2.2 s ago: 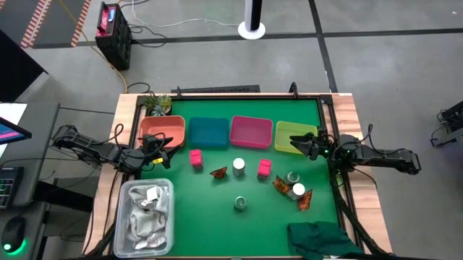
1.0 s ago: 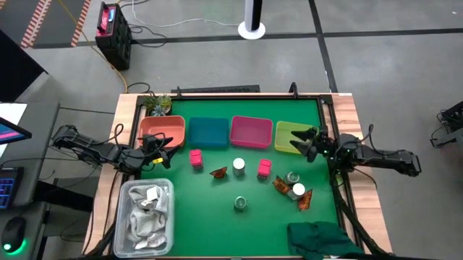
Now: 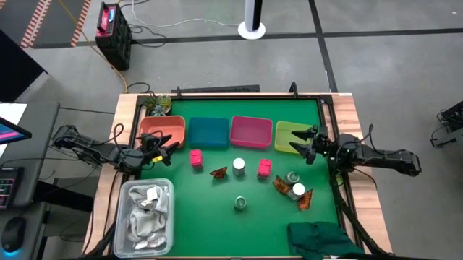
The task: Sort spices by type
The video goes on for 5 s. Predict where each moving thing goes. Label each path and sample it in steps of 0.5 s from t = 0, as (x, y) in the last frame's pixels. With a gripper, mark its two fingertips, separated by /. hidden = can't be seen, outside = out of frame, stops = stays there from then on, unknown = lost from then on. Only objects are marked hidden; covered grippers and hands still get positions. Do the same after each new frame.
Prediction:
white-lidded spice jar: (239, 168) (239, 168) (239, 168) (239, 168) (239, 168) (238, 167) (238, 163) (240, 145) (242, 126) stops
robot's left gripper: (172, 136)/(179, 143) (173, 133)/(179, 141) (173, 125)/(180, 135) (179, 124)/(187, 134) stops
robot's right gripper: (290, 142)/(292, 132) (288, 141)/(292, 129) (272, 145)/(277, 130) (250, 164)/(249, 144) (242, 171)/(238, 153) (241, 173)/(236, 156) (238, 168)/(235, 158) (240, 144)/(238, 134) (241, 127)/(243, 119) (241, 133)/(242, 122) (246, 131)/(248, 117)

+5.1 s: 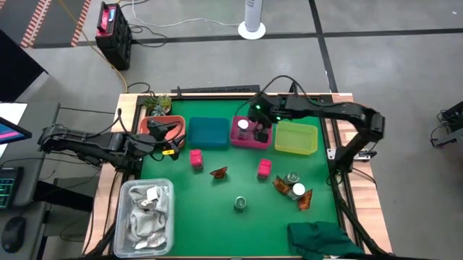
robot's right gripper: (251, 134)/(254, 119) (280, 162)/(287, 146) (295, 182)/(304, 166) (300, 192)/(311, 176) (297, 195)/(308, 179) (293, 197)/(305, 182) (294, 194)/(303, 183) (299, 191)/(305, 183) (309, 182)/(316, 172) (299, 158)/(305, 149) (267, 135)/(271, 125)

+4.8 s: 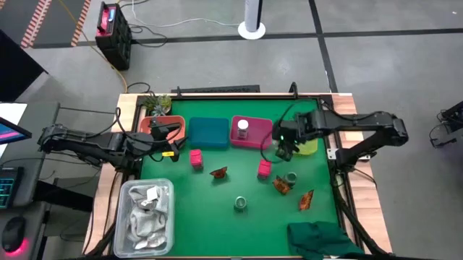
orange-brown spice packet: (281, 186) (281, 186) (281, 186) (281, 186) hidden hidden (281, 186) (279, 185) (281, 169) (285, 150) (289, 136)
robot's right gripper: (280, 144)/(285, 134) (257, 133)/(260, 123) (253, 131)/(255, 119) (259, 134)/(261, 120) (272, 173)/(276, 157) (278, 181)/(283, 167) (278, 182)/(282, 171) (276, 179)/(276, 178) (280, 147)/(280, 147) (286, 118)/(286, 118) (288, 127)/(288, 127)

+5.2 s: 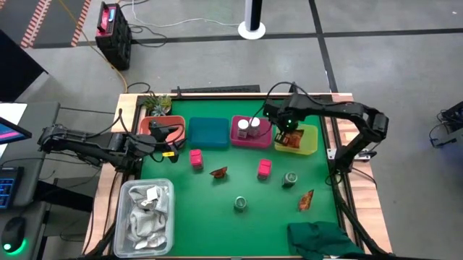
robot's right gripper: (287, 131)/(287, 130) (287, 130)/(287, 130) (288, 127)/(288, 127) (284, 131)/(285, 129) (283, 135)/(288, 126) (294, 137)/(300, 127) (300, 180)/(308, 172) (314, 204)/(320, 194) (318, 206)/(315, 196) (317, 201)/(313, 193) (315, 200)/(310, 193)

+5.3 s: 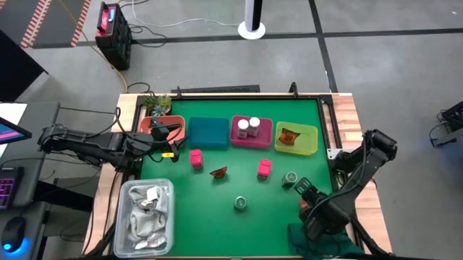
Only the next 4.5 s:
orange-brown spice packet: (305, 201) (305, 203) (304, 204) hidden (295, 151) (291, 139) stops
robot's right gripper: (315, 200)/(309, 193) (313, 199)/(307, 194) (311, 193)/(310, 193) (311, 173)/(311, 172) (304, 146)/(304, 146) (300, 132)/(300, 131) (299, 137)/(299, 136) (310, 141)/(311, 141) (312, 143)/(313, 140) (305, 135)/(307, 127)

